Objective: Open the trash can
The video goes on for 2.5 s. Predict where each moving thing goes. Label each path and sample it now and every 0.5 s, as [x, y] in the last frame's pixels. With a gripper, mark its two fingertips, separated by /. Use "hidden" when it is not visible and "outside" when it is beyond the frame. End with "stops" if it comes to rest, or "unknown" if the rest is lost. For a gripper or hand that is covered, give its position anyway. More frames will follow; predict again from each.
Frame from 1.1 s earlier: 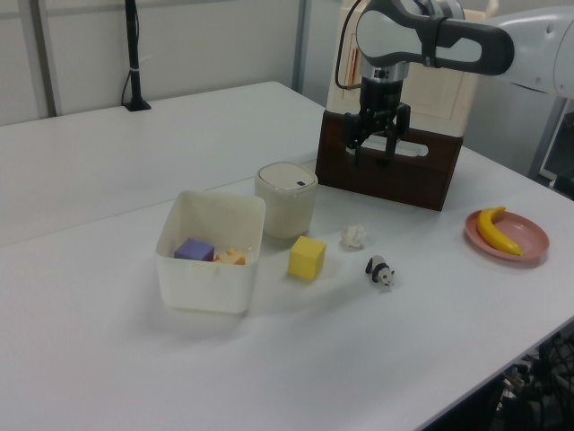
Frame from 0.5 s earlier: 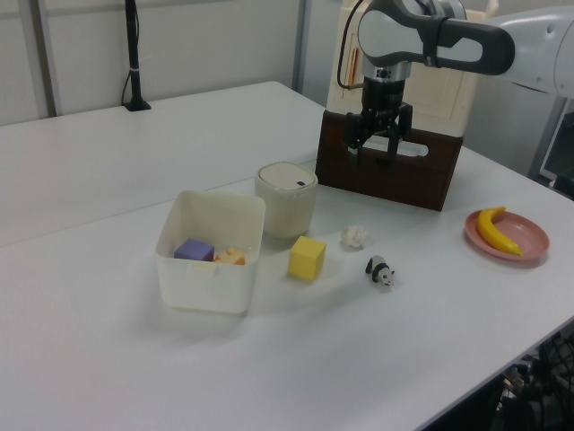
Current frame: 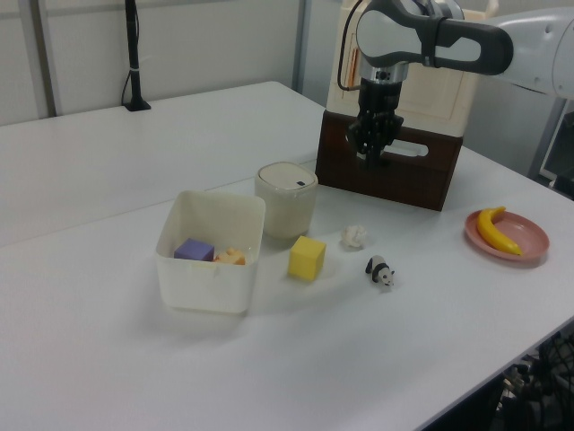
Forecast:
gripper: [374, 165]/[362, 168] [334, 154]/[333, 154] [297, 169]/[297, 169] [287, 177]/[286, 177] [320, 152]/[319, 152] [380, 147]/[359, 153]

